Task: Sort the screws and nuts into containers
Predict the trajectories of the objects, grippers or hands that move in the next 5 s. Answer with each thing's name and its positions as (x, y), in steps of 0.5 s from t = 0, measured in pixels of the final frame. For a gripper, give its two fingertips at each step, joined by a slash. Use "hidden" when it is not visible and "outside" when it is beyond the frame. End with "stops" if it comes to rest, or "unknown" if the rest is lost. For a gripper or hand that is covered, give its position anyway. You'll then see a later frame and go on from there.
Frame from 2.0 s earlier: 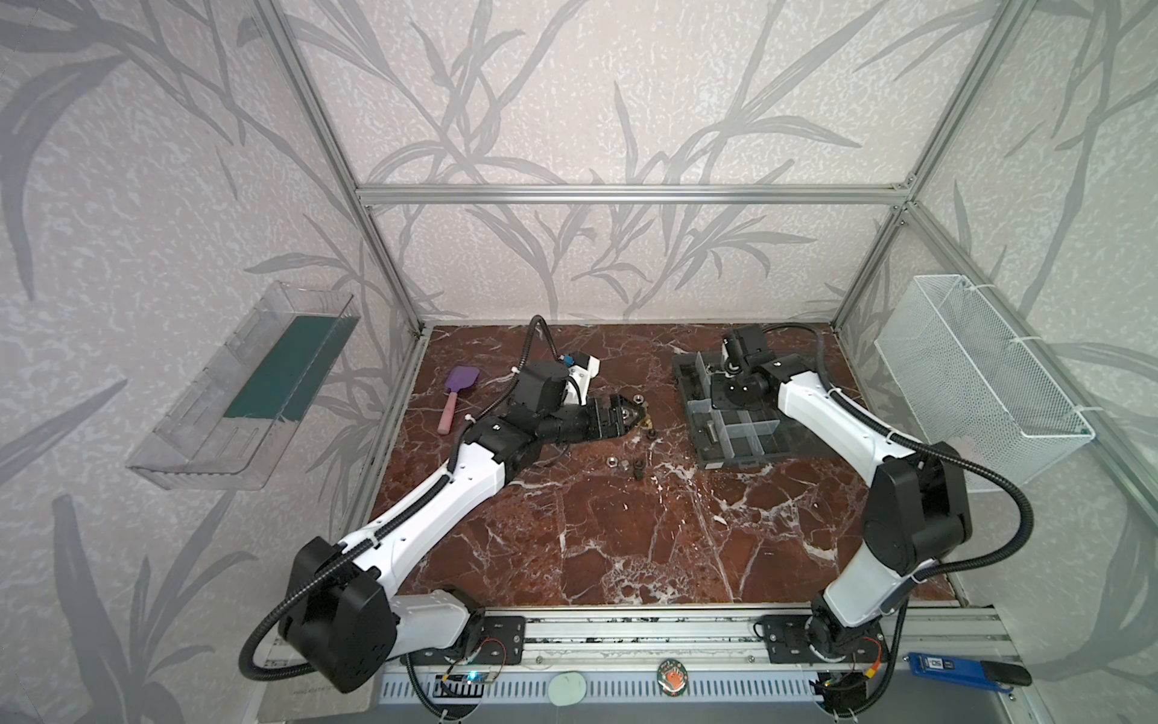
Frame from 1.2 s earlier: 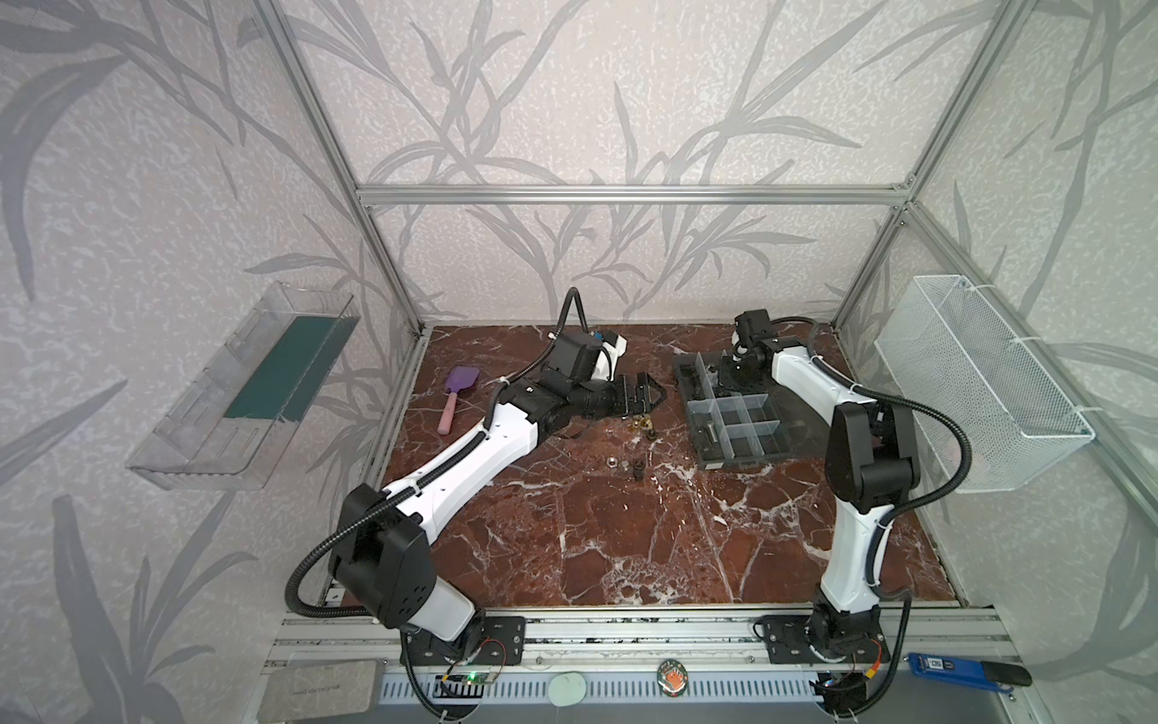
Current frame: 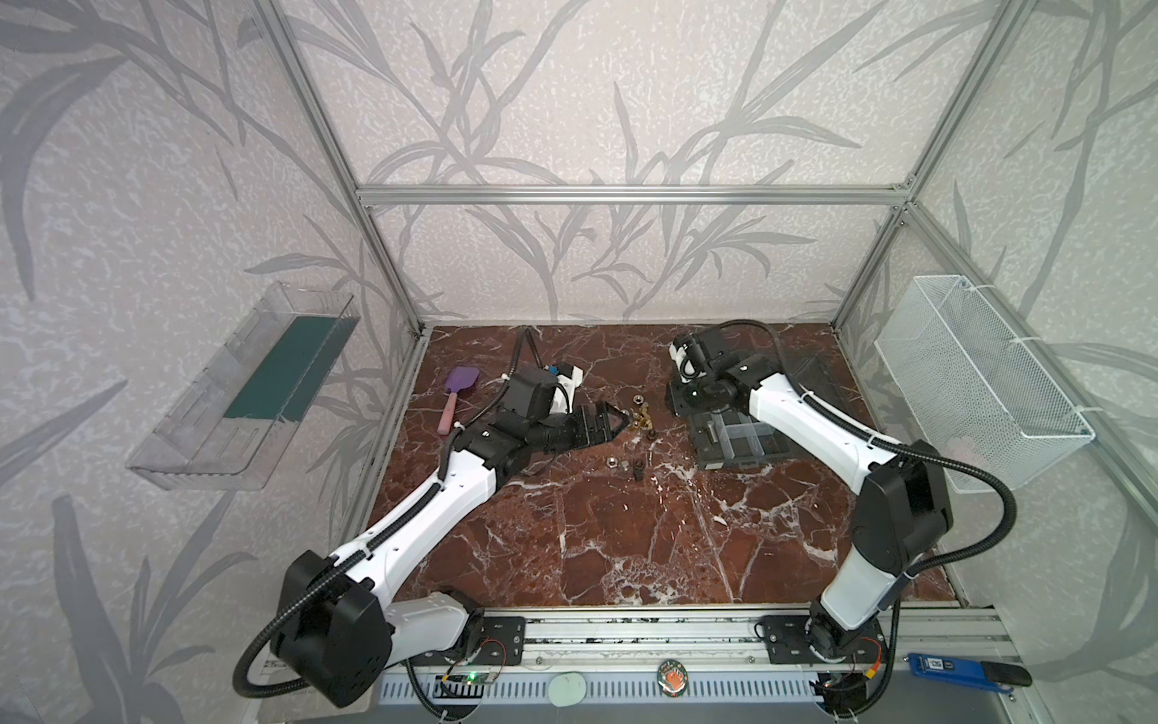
robot's left gripper: (593, 431)/(628, 421) (582, 464)/(613, 450) (582, 465)/(613, 451) (582, 466)/(612, 451) (582, 466)/(613, 451) (603, 442)/(634, 430) (614, 441)/(646, 430) (613, 441)/(646, 430) (606, 445)/(639, 435) (594, 457)/(626, 446) (592, 456)/(624, 444)
robot's right gripper: (665, 401)/(681, 399) (634, 463)/(649, 458) (630, 475)/(642, 471) (633, 478)/(638, 476) (640, 463)/(644, 462) (703, 408)/(707, 408) (724, 413)/(729, 414) (722, 409)/(733, 410) (677, 420)/(689, 419) (641, 468)/(654, 463) (630, 468)/(644, 462)

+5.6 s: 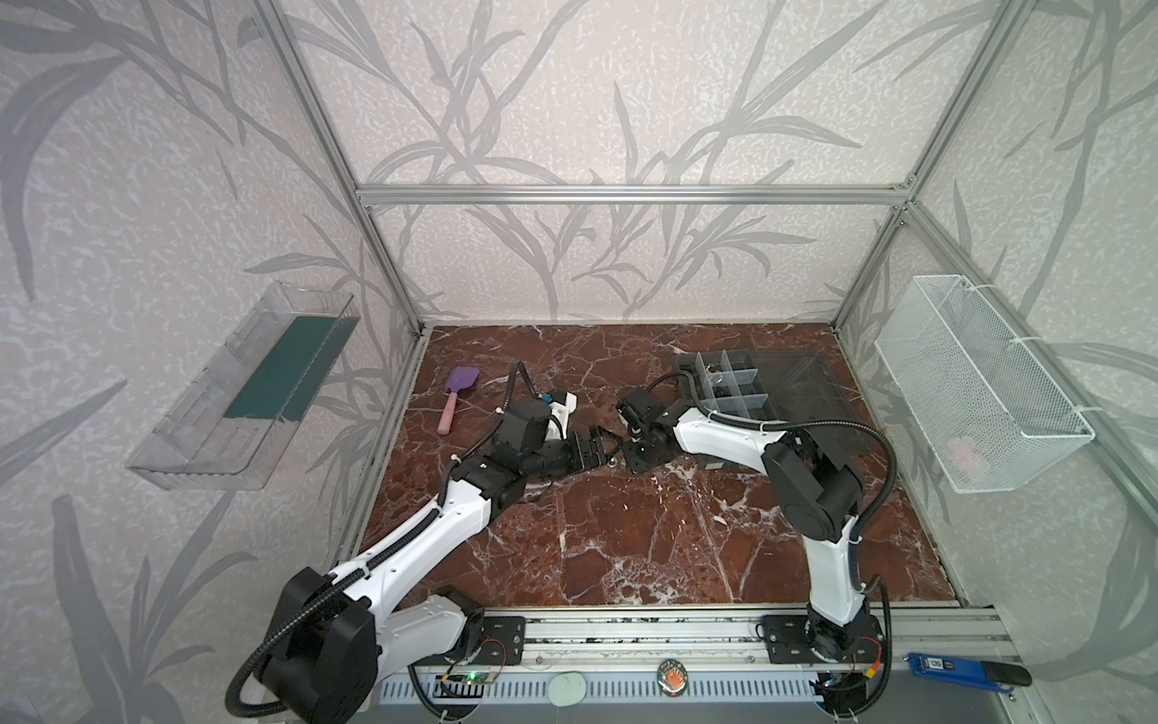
robot's left gripper: (591, 455)/(623, 443) (591, 454)/(623, 442) (595, 443)/(626, 431) (616, 430)/(649, 420) (627, 429)/(660, 420) (627, 427)/(660, 418) (628, 426)/(662, 416) (641, 395)/(675, 383) (638, 391)/(671, 379) (627, 402)/(661, 390) (597, 414)/(628, 398)
robot's right gripper: (630, 465)/(642, 460) (633, 463)/(641, 460) (646, 445)/(654, 443) (702, 399)/(710, 399) (726, 408)/(733, 408) (728, 412)/(736, 413) (728, 409)/(736, 409) (735, 367)/(742, 368) (725, 400)/(733, 401) (719, 411)/(732, 412) (668, 401)/(685, 399)

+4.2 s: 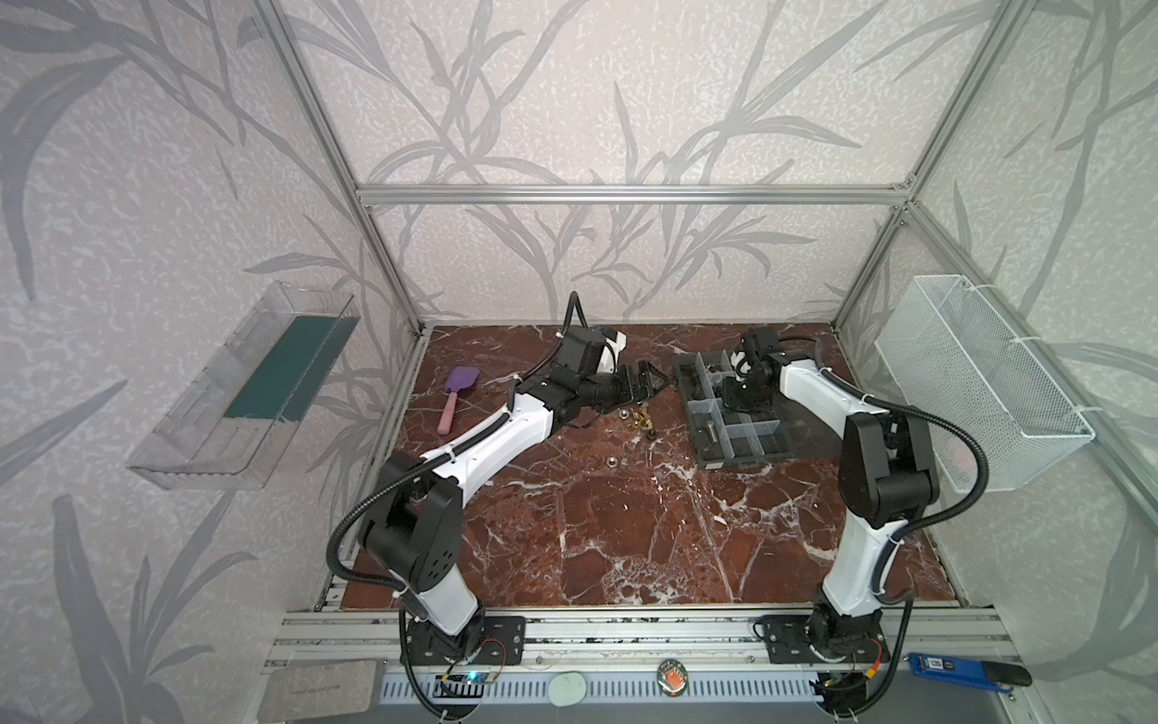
robot's left gripper: (636, 395)/(669, 382) (621, 401)/(654, 389) (588, 419)/(618, 403) (584, 422)/(613, 406) (586, 424)/(615, 407) (586, 424)/(615, 407) (587, 424)/(615, 407) (597, 421)/(627, 406) (640, 408)/(673, 399) (648, 405)/(685, 401) (637, 398)/(678, 402)
robot's right gripper: (721, 406)/(730, 407) (711, 402)/(726, 403) (647, 412)/(663, 408) (643, 430)/(661, 425) (642, 434)/(658, 429) (641, 437)/(653, 432) (643, 436)/(649, 434) (665, 413)/(673, 411) (724, 402)/(731, 402) (724, 412)/(733, 412) (716, 404)/(731, 404)

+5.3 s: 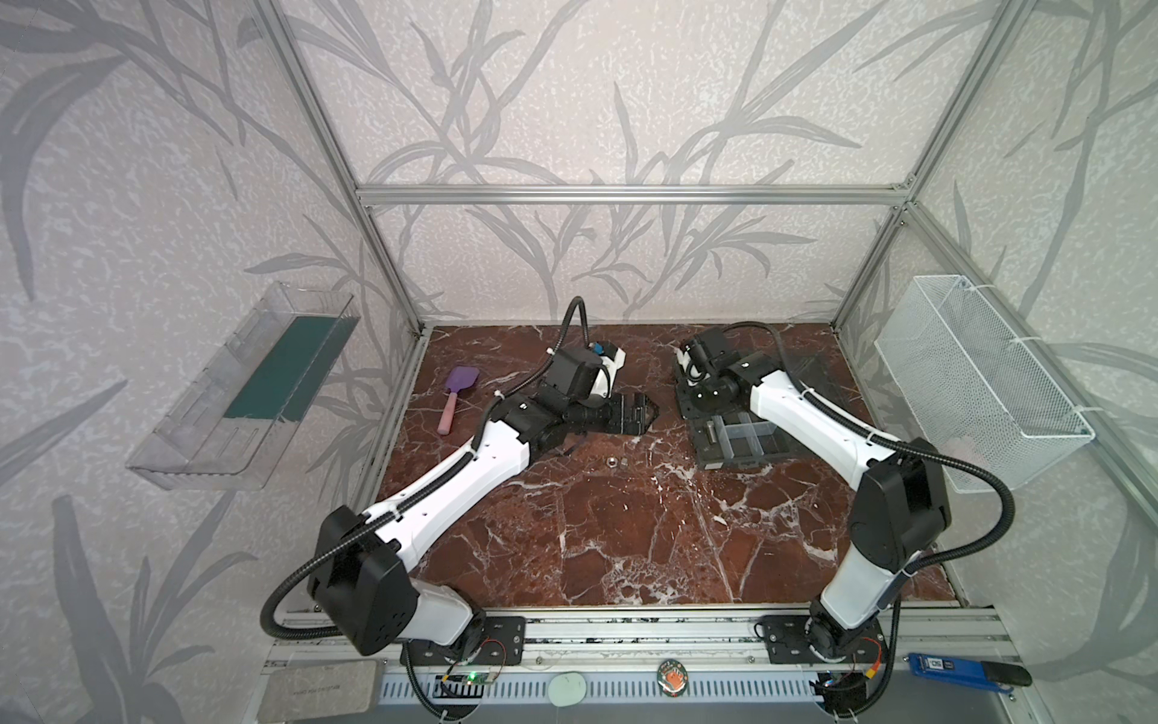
robot's left gripper: (616, 408)/(657, 411) (577, 439)/(615, 434) (577, 440)/(614, 434) (576, 440)/(613, 434) (575, 437)/(611, 432) (585, 437)/(622, 432) (631, 431)/(669, 432) (633, 431)/(672, 432) (618, 425)/(655, 423) (571, 432)/(602, 417) (564, 438)/(593, 422)
robot's right gripper: (677, 406)/(691, 404) (631, 452)/(645, 449) (619, 465)/(633, 463) (619, 465)/(628, 464) (624, 463)/(627, 463) (647, 430)/(651, 430) (727, 428)/(731, 428) (733, 436)/(740, 438) (707, 425)/(719, 426) (621, 450)/(639, 447) (600, 462)/(618, 457)

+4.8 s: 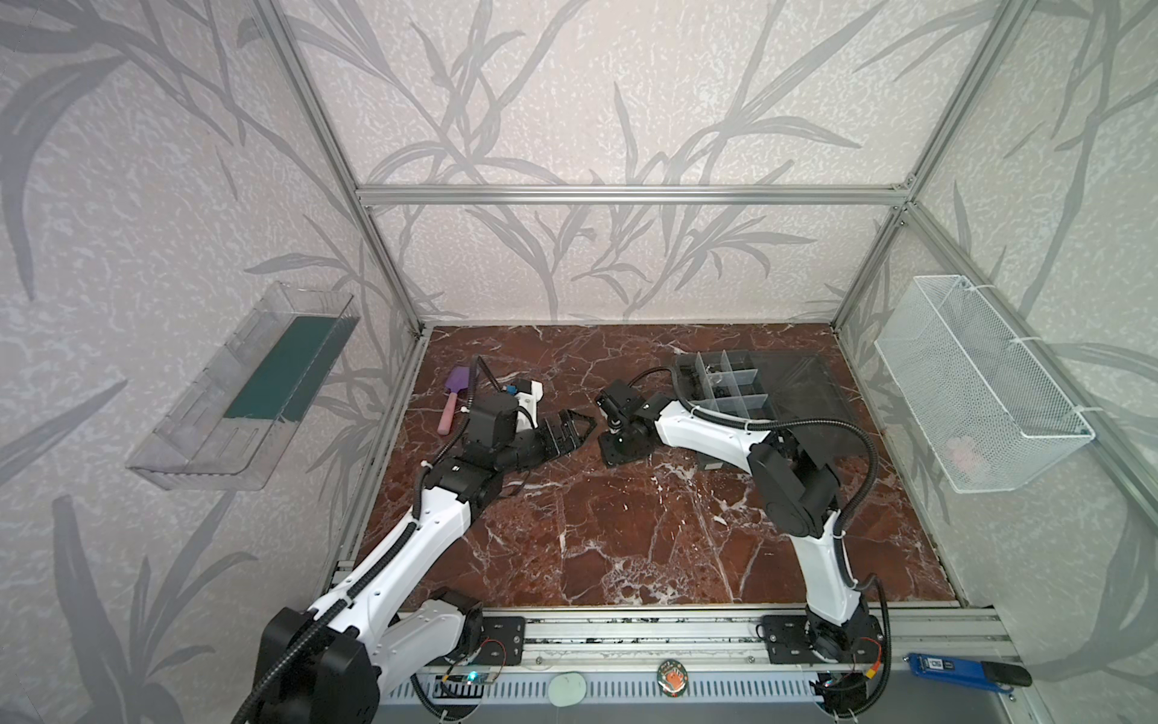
robot's left gripper: (564, 439)/(594, 422) (564, 438)/(593, 421) (563, 438)/(592, 421) (562, 438)/(592, 422) (562, 439)/(592, 424) (598, 433)/(631, 422) (623, 429)/(656, 420) (624, 426)/(658, 417) (624, 421)/(659, 412) (613, 406)/(648, 394) (592, 412)/(622, 391)
robot's right gripper: (602, 458)/(620, 454) (601, 464)/(616, 459) (612, 463)/(622, 459) (619, 461)/(628, 457) (641, 448)/(649, 445) (681, 425)/(691, 424) (737, 434)/(746, 434) (735, 440)/(745, 441) (729, 440)/(746, 441) (712, 396)/(731, 397) (643, 399)/(659, 398)

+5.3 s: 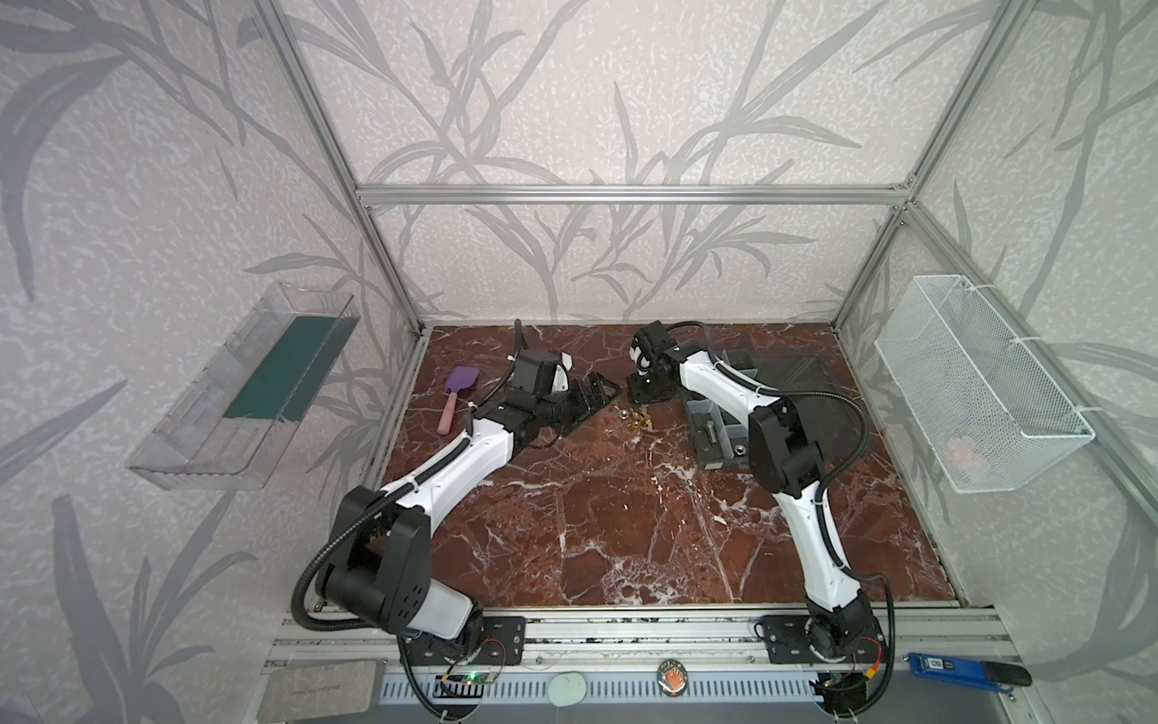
silver hex nut: (637, 398) (637, 398) hidden hidden hidden hidden hidden hidden hidden (735, 440) (735, 440)
robot's left gripper: (591, 413)/(620, 390) (596, 411)/(624, 387) (597, 412)/(625, 387) (598, 411)/(626, 386) (598, 410)/(626, 386) (601, 410)/(630, 387) (621, 416)/(654, 400) (642, 421)/(675, 409) (643, 418)/(677, 406) (601, 416)/(629, 396) (571, 418)/(597, 395)
robot's right gripper: (627, 398)/(643, 396) (620, 392)/(634, 390) (627, 398)/(641, 395) (630, 401)/(641, 398) (633, 400)/(640, 398) (643, 399)/(651, 397) (690, 395)/(698, 394) (740, 431)/(749, 430) (733, 430)/(748, 430) (664, 388)/(682, 385) (609, 409)/(625, 404)

